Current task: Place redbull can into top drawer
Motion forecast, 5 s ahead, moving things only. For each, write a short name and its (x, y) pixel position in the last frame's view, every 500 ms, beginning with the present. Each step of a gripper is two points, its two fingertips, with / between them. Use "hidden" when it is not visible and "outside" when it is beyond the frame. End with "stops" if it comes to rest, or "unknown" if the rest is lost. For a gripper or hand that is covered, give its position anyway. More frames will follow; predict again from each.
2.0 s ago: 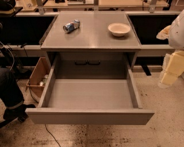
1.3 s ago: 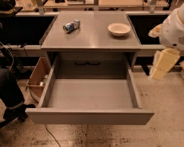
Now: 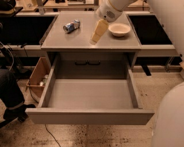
white robot gripper with yellow fingers: (92, 43)/(97, 13) (91, 43)/(97, 13) (85, 41)/(92, 14) (75, 39)/(86, 16) (69, 37)/(82, 17) (65, 35)/(78, 17) (61, 33)/(74, 18) (56, 30)/(71, 16) (55, 29)/(71, 17) (56, 30)/(71, 19) (56, 30)/(71, 20)

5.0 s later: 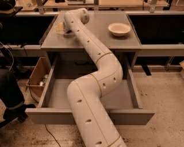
blue and silver Red Bull can: (72, 26) (70, 26) (70, 24) (70, 21) (71, 18) (81, 15) (87, 30) (86, 52) (84, 71) (86, 82) (86, 90)
white robot gripper with yellow fingers: (56, 30)/(71, 20) (60, 28)/(68, 22) (62, 26)/(68, 20) (65, 23)/(70, 17) (68, 20)/(72, 14) (82, 17)/(84, 12) (91, 32)/(94, 26) (90, 54)/(92, 48) (89, 72)/(90, 65) (90, 82)/(91, 76) (90, 91)/(91, 84)

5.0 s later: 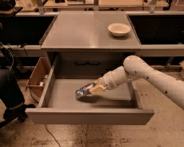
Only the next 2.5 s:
blue and silver Red Bull can: (86, 90) (86, 91) (86, 93) (86, 95) (86, 99) (84, 104)
white robot gripper with yellow fingers: (90, 91)/(91, 84) (89, 94)/(91, 85) (89, 97)/(91, 85) (91, 97)/(94, 82) (99, 92)/(104, 69) (114, 77)/(122, 52)

